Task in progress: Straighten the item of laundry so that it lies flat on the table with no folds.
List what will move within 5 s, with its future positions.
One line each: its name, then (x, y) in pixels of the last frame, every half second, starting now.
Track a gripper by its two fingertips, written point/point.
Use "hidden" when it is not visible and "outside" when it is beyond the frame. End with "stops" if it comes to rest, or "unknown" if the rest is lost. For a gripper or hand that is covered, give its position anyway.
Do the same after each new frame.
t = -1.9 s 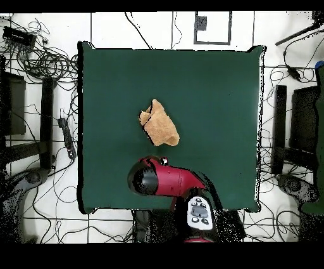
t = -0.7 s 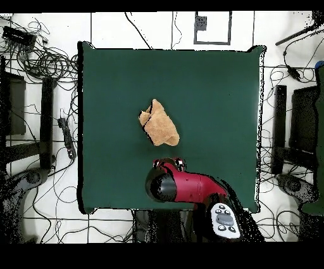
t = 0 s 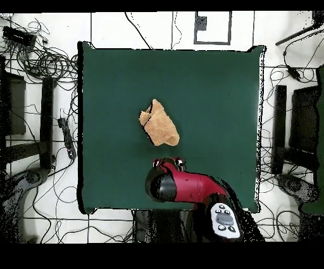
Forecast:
gripper: (168, 158)/(178, 158) (163, 153)/(173, 152) (163, 146)/(173, 145) (163, 139)/(173, 138) (159, 143)/(169, 142) (154, 150)/(163, 149) (154, 149)/(155, 149) (154, 149)/(154, 149) (151, 148)/(151, 148) (149, 145)/(149, 145) (146, 139)/(146, 139)

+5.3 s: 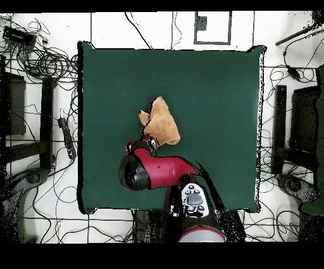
gripper: (146, 135)/(146, 135) (149, 128)/(149, 128) (150, 120)/(155, 119) (151, 114)/(162, 112) (155, 115)/(165, 113) (162, 122)/(173, 120) (166, 126)/(176, 125) (165, 124)/(175, 124) (165, 124)/(173, 124) (168, 124)/(169, 124) (167, 124)/(169, 124)

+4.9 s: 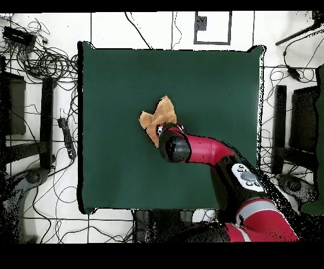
orange towel: (162, 124) (158, 127) (149, 139) (147, 148) (148, 151) (148, 150) (145, 145) (143, 136) (140, 132) (134, 132) (124, 134)
gripper: (168, 124)/(169, 124) (164, 127)/(165, 127) (151, 139)/(153, 139) (149, 149)/(151, 148) (151, 149)/(153, 148) (149, 148)/(150, 147) (148, 140)/(150, 140) (146, 133)/(148, 133) (142, 129)/(144, 129) (137, 130)/(139, 129) (124, 133)/(126, 132)

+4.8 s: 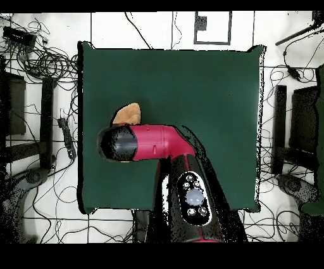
orange towel: (129, 133) (116, 136) (112, 137) (103, 137) (94, 136) (89, 135) (88, 134) (88, 133) (89, 134) (97, 134) (107, 136)
gripper: (130, 131)/(132, 131) (117, 135)/(119, 134) (112, 137)/(114, 136) (103, 138)/(105, 137) (90, 136)/(92, 135) (82, 133)/(84, 132) (84, 132)/(86, 132) (83, 130)/(85, 130) (84, 131)/(86, 131) (92, 131)/(93, 131) (103, 132)/(105, 132)

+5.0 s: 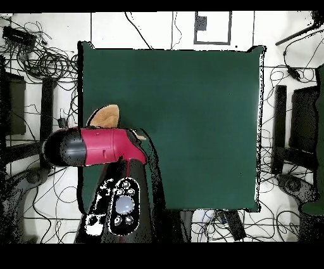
orange towel: (107, 136) (119, 144) (130, 149) (141, 149) (150, 142) (155, 148) (161, 159) (161, 162) (159, 164) (159, 168) (157, 173)
gripper: (104, 132)/(106, 132) (117, 140)/(119, 140) (129, 148)/(131, 148) (140, 148)/(141, 148) (149, 139)/(150, 139) (151, 144)/(153, 144) (161, 156)/(163, 156) (160, 160)/(162, 160) (158, 162)/(160, 163) (159, 168)/(160, 168) (156, 172)/(157, 172)

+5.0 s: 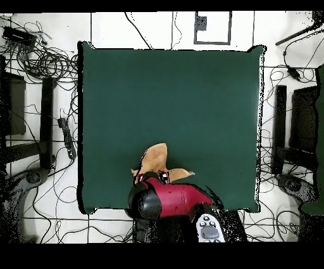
orange towel: (157, 173) (157, 176) (157, 181) (158, 193) (159, 205) (160, 209) (160, 214) (160, 217) (159, 220) (158, 219) (158, 216)
gripper: (156, 172)/(157, 172) (155, 177)/(156, 177) (154, 182)/(156, 182) (156, 196)/(157, 195) (157, 208)/(159, 207) (157, 212)/(159, 212) (156, 217)/(158, 217) (156, 223)/(158, 222) (156, 225)/(157, 224) (154, 224)/(155, 224) (154, 217)/(155, 217)

